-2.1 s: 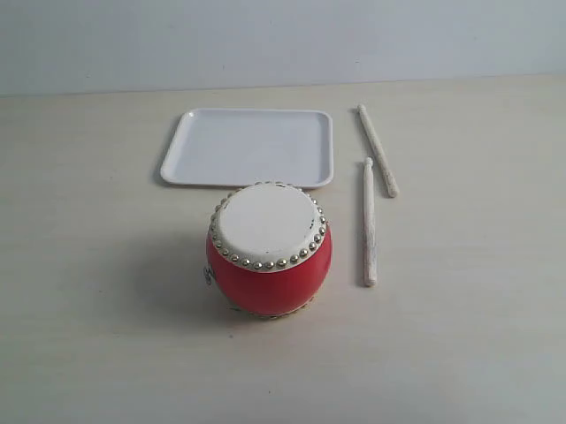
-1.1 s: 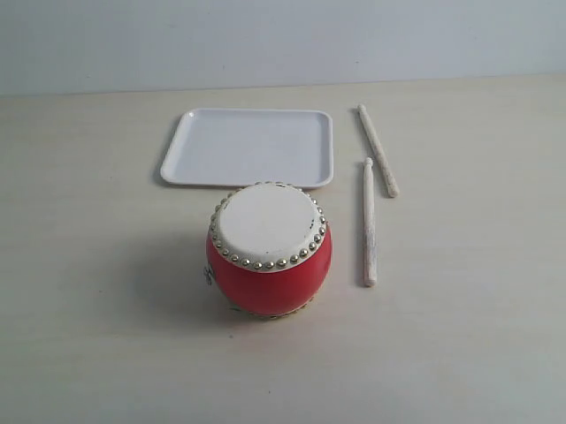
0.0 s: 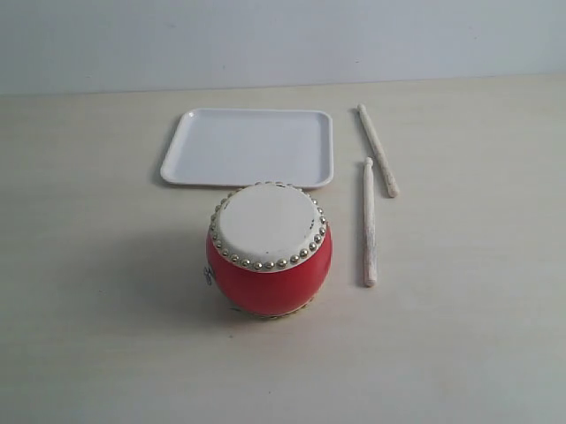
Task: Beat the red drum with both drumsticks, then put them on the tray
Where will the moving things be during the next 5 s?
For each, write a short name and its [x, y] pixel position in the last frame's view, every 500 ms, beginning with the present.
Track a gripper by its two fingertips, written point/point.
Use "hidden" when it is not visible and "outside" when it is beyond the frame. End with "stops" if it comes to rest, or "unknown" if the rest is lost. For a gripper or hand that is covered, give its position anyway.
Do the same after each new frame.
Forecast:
white wooden drumstick: [370, 222] [370, 222] [370, 222] [370, 222] [370, 222] [370, 222] [370, 222] [370, 222] [369, 198] [365, 136] [362, 74]
robot's right gripper: outside [446, 143]/[446, 143] [366, 200]/[366, 200] [366, 240]/[389, 240] [352, 225]/[383, 229] [352, 230]/[384, 233] [356, 239]/[387, 242] [358, 240]/[386, 242] [359, 245]/[388, 247] [369, 255]/[383, 256] [363, 162]/[378, 163]

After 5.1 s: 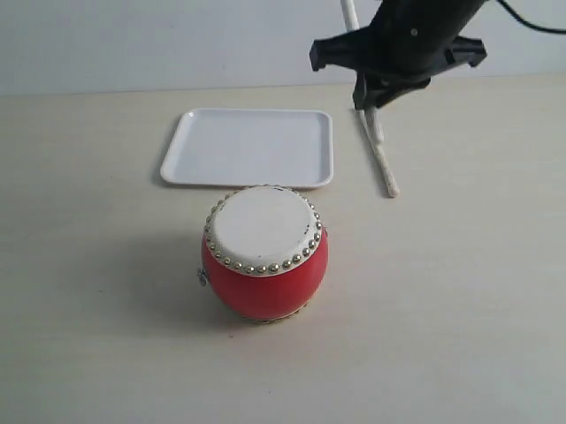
white wooden drumstick: [361, 62] [292, 62] [224, 62] [156, 62] [185, 45] [209, 34] [214, 34] [205, 41] [197, 49] [196, 50] [192, 48]
robot's left gripper: outside outside outside outside outside [150, 13]/[150, 13] [181, 31]/[202, 31] [204, 30]/[224, 28] [207, 34]/[228, 34] [224, 37]/[235, 38] [229, 37]/[233, 37]
robot's right gripper: [357, 108]/[372, 108] [231, 116]/[239, 110] [171, 114]/[175, 106] [155, 95]/[159, 89] [167, 77]/[174, 72] [219, 70]/[228, 67] [214, 69]/[223, 66] [199, 75]/[207, 73] [190, 83]/[197, 80] stops

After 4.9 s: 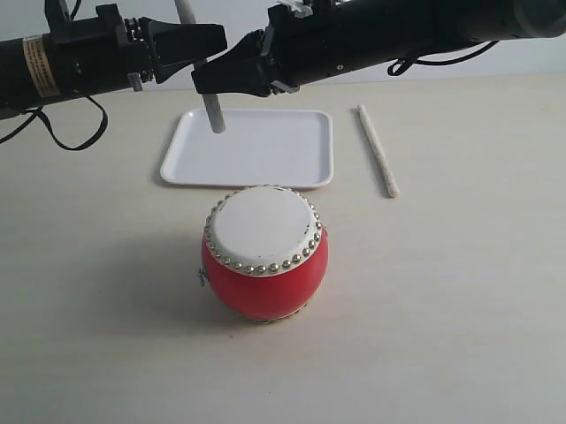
white wooden drumstick: [196, 49] [173, 45] [142, 43] [94, 55] hidden [85, 125] [105, 125] [109, 124] [109, 123] [110, 123] [116, 152]
white wooden drumstick: [378, 151] [378, 151] [378, 151] [378, 151] [378, 151] [378, 151] [378, 151] [375, 151] [372, 152] [373, 136] [390, 94]
robot's left gripper: [229, 37]/[233, 37] [228, 37]/[232, 37] [176, 40]/[182, 39] [111, 64]/[122, 64] outside [84, 152]/[96, 156] [109, 152]/[121, 157] [110, 149]/[122, 154] [110, 149]/[122, 154] [111, 148]/[122, 153] [129, 170]/[140, 175]
robot's right gripper: [191, 83]/[198, 81] [184, 83]/[202, 77] [223, 94]/[259, 73] [298, 85]/[341, 67] [329, 94]/[369, 75] [367, 112]/[409, 95] [369, 122]/[412, 115] [372, 170]/[409, 162] [372, 185]/[407, 178] [377, 181]/[388, 179] [395, 124]/[408, 121]

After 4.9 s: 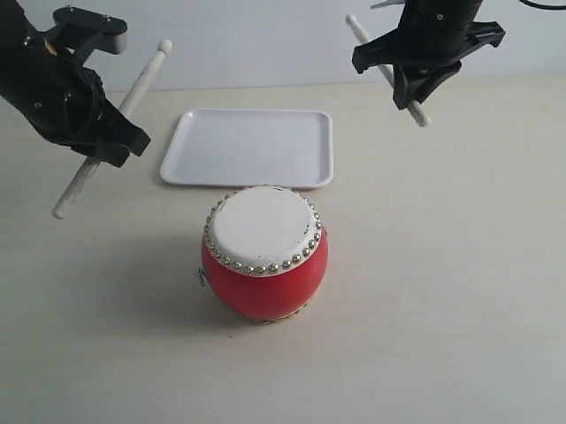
white wooden drumstick: [112, 129] [130, 246] [175, 246] [192, 218] [151, 218] [119, 250] [129, 265] [106, 240] [157, 324] [152, 260] [164, 271]
white wooden drumstick: [387, 71] [402, 189] [353, 214] [354, 202] [389, 225] [410, 261] [361, 208] [368, 289] [345, 163] [344, 247] [339, 215]
robot's left gripper: [115, 153]/[127, 158] [130, 268]/[142, 277] [166, 273]/[177, 285] [209, 235]/[220, 245] [142, 227]/[155, 237] [127, 259]/[142, 270] [141, 271]/[155, 281] [122, 256]/[137, 267] [157, 340]/[168, 351] [142, 240]/[157, 251] [167, 318]/[179, 328]
robot's right gripper: [396, 105]/[409, 103] [439, 232]/[452, 223] [379, 256]/[391, 247] [390, 279]/[402, 271] [418, 270]/[431, 261] [458, 342]/[471, 332] [393, 275]/[406, 267] [393, 356]/[406, 347] [364, 263]/[378, 254] [367, 365]/[379, 357] [351, 290]/[365, 281]

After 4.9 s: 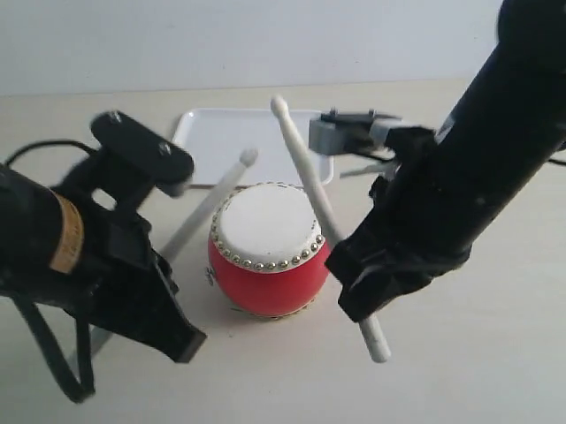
white wooden drumstick: [159, 267] [182, 286] [140, 192] [131, 181] [123, 170] [115, 159] [96, 99] [28, 49] [2, 36] stops
white wooden drumstick: [330, 229] [377, 159] [362, 314] [369, 311] [376, 309] [383, 307] [398, 145] [412, 78] [372, 56] [278, 69] [246, 77]
robot's left gripper: [159, 290]/[173, 301] [174, 311]/[187, 321] [146, 236]/[161, 246] [174, 325]/[186, 336] [176, 301]/[189, 312] [129, 216]/[145, 227] [130, 166]/[147, 177] [38, 63]/[57, 69] [0, 65]/[16, 67] [1, 54]/[17, 56] [2, 56]/[18, 58]
robot's right gripper: [348, 317]/[362, 309] [393, 291]/[406, 280] [384, 389]/[397, 380] [390, 326]/[403, 316] [397, 305]/[410, 294] [410, 380]/[423, 371] [416, 248]/[430, 238] [440, 135]/[453, 125] [408, 97]/[416, 87] [326, 91]/[327, 80] [295, 106]/[296, 95]

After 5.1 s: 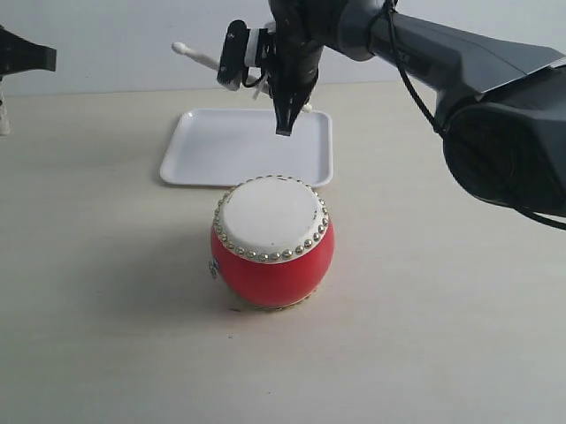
white wooden drumstick: [0, 39] [0, 39] [0, 39] [3, 38] [16, 34] [74, 44] [94, 49] [119, 47] [129, 46] stops
white wooden drumstick: [243, 78] [255, 103] [256, 113] [250, 131] [250, 125] stops
robot's left gripper: [2, 57]/[18, 59] [2, 57]/[18, 59] [3, 57]/[19, 59] [4, 58]/[20, 60] [34, 49]/[48, 51] [98, 63]/[110, 64] [131, 39]/[134, 33] [164, 32]/[166, 26] stops
robot's right gripper: [288, 105]/[290, 95] [299, 133]/[301, 123] [299, 135]/[301, 125] [300, 140]/[303, 126] [277, 95]/[285, 81] [211, 103]/[223, 96] [139, 78]/[162, 69] [133, 84]/[156, 73] [144, 98]/[163, 85] [145, 98]/[153, 93] [146, 98]/[152, 94]

